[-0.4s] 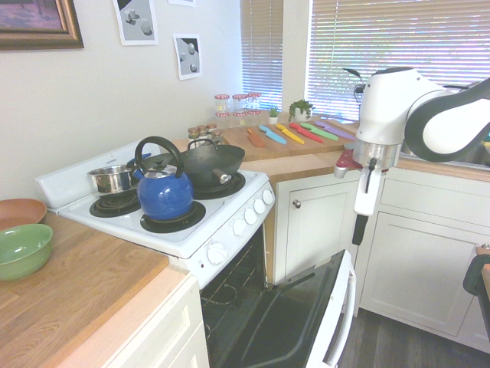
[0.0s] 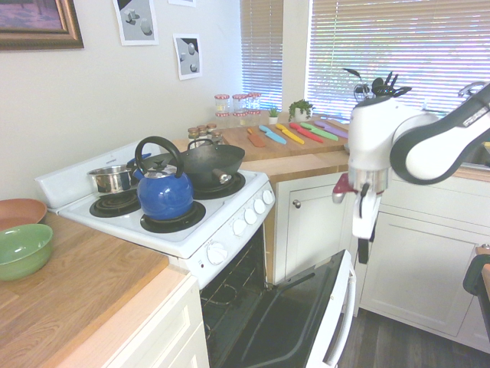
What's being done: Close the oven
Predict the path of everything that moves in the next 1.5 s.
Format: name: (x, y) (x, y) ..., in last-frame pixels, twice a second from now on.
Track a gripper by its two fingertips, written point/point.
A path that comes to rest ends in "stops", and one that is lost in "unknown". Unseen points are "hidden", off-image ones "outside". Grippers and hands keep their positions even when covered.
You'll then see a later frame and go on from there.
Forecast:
robot gripper: (363, 263)/(371, 241) (353, 315)/(361, 294) (354, 328)/(360, 307) (340, 336)/(348, 314)

